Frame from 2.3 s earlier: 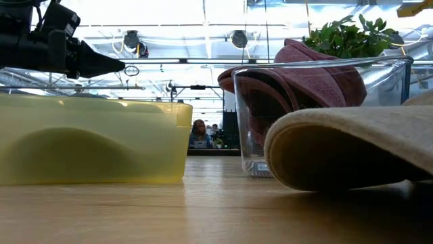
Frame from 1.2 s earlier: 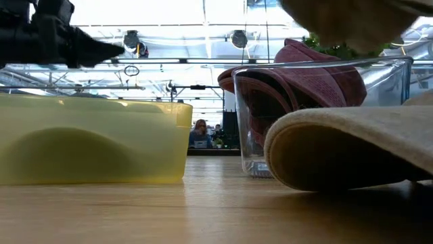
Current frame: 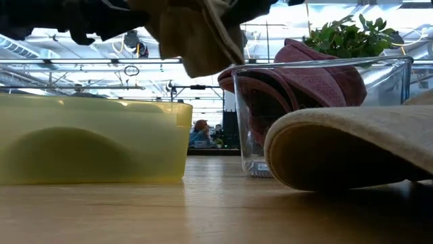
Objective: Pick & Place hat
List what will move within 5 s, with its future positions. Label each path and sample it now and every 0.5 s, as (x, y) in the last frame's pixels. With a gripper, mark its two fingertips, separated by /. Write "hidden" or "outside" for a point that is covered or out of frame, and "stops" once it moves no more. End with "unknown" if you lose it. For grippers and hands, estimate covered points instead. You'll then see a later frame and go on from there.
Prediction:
tan baseball cap: (192, 24) (188, 15) (180, 21) (173, 27) (183, 11) (192, 12) (193, 13) (192, 19) (192, 21) (193, 22) (195, 17)
robot's left gripper: (156, 10)/(152, 16) outside (166, 6)/(166, 7) outside outside outside outside outside (144, 5)/(145, 13) (121, 6)/(123, 15) outside
robot's right gripper: (215, 30)/(215, 30) (210, 21)/(210, 21) (211, 27)/(210, 27) (214, 7)/(209, 16) outside outside/(207, 12) outside/(197, 26) (192, 16)/(191, 22) (195, 27)/(195, 27) (201, 33)/(201, 33) (206, 32)/(205, 32)

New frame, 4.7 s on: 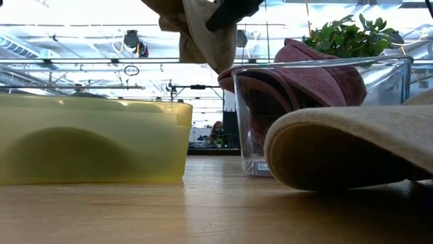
tan baseball cap: (194, 20) (195, 15) (166, 31) (134, 72) (108, 105) (105, 106) (102, 107) (100, 107) stops
translucent yellow plastic bin: (89, 139) (89, 139) (89, 139) (89, 139) (88, 139) (84, 139) (80, 139) stops
robot's left gripper: outside outside (81, 2)/(81, 2) (87, 8)/(87, 7) (85, 13)/(85, 12) (89, 27)/(87, 25) (89, 29)/(87, 27) (89, 29)/(87, 27) (90, 25)/(88, 23) (119, 23)/(118, 21) (141, 69)/(140, 67)
robot's right gripper: (204, 32)/(204, 32) (206, 28)/(206, 28) (180, 45)/(179, 45) (150, 82)/(149, 82) (158, 123)/(157, 123) (146, 119)/(144, 119) (140, 106)/(133, 102) (141, 55)/(137, 53) outside outside (303, 43)/(303, 43)

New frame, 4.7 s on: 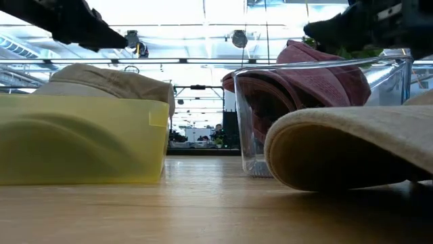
robot's left gripper: (131, 41)/(130, 40) (136, 100)/(135, 100) (149, 81)/(149, 81) outside outside outside (104, 22)/(103, 21) (100, 52)/(99, 51) (100, 58)/(98, 57) stops
robot's right gripper: (299, 30)/(299, 30) (306, 45)/(306, 45) (306, 42)/(306, 42) (306, 42)/(306, 42) (306, 42)/(306, 42) (306, 43)/(306, 43) (306, 43)/(306, 43) (306, 42)/(306, 42) (306, 13)/(306, 13) outside outside

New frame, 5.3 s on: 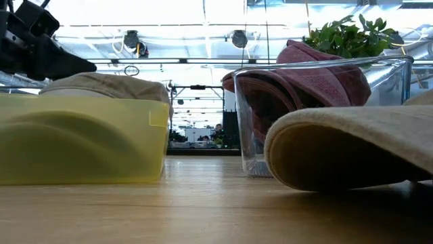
tan baseball cap: (379, 142) (379, 142) (379, 142) (380, 139) (358, 100) (319, 38) (274, 0) (233, 10) (196, 23) (166, 33) (165, 37)
robot's left gripper: (98, 66)/(97, 65) (97, 70)/(96, 69) (96, 71)/(95, 70) (96, 71)/(95, 70) (96, 71)/(95, 70) (96, 71)/(95, 70) (101, 36)/(100, 34) (109, 51)/(110, 47) (111, 26)/(109, 29) (129, 19)/(128, 24) (146, 31)/(146, 32)
robot's right gripper: outside outside outside outside outside outside outside outside (202, 26)/(202, 26) (190, 31)/(190, 31) (193, 37)/(193, 38)

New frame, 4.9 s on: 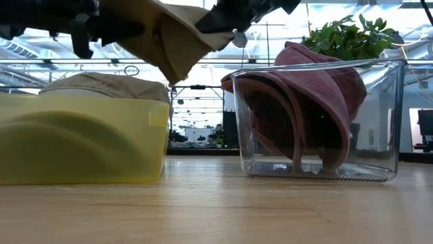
tan baseball cap: (166, 33) (157, 46) (145, 53) (179, 34) (193, 38) (194, 38) (195, 44) (195, 48) (194, 52) (196, 56) (201, 60)
robot's left gripper: (147, 27)/(147, 28) (121, 35)/(121, 36) (123, 36)/(123, 37) (147, 14)/(148, 15) (169, 17)/(170, 18) (168, 19)/(169, 20) (170, 27)/(170, 28) (171, 29)/(172, 30) (172, 28)/(173, 29) (161, 30)/(164, 39) (137, 2)/(143, 8)
robot's right gripper: (191, 32)/(191, 32) (188, 39)/(187, 43) outside/(184, 8) (187, 21)/(191, 38) (189, 25)/(192, 38) (191, 7)/(191, 27) (201, 14)/(203, 35) (199, 28)/(205, 44) (189, 41)/(191, 47) (197, 52)/(197, 52) (212, 63)/(212, 63)

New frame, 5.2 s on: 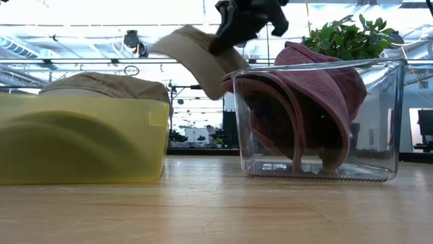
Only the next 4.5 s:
tan baseball cap: (204, 60) (194, 41) (193, 38) (192, 35) (192, 34) (175, 28) (137, 19) (104, 17) (90, 17) (88, 26)
robot's left gripper: outside outside outside (156, 11)/outside (167, 26)/(164, 2) (158, 2)/(158, 0) outside outside outside outside
robot's right gripper: (209, 57)/(209, 57) (202, 38)/(202, 38) (203, 24)/(203, 24) (206, 33)/(206, 33) (202, 31)/(202, 31) (199, 31)/(198, 29) (207, 36)/(203, 30) (207, 30)/(202, 26) (202, 26)/(197, 24) (201, 29)/(197, 28)

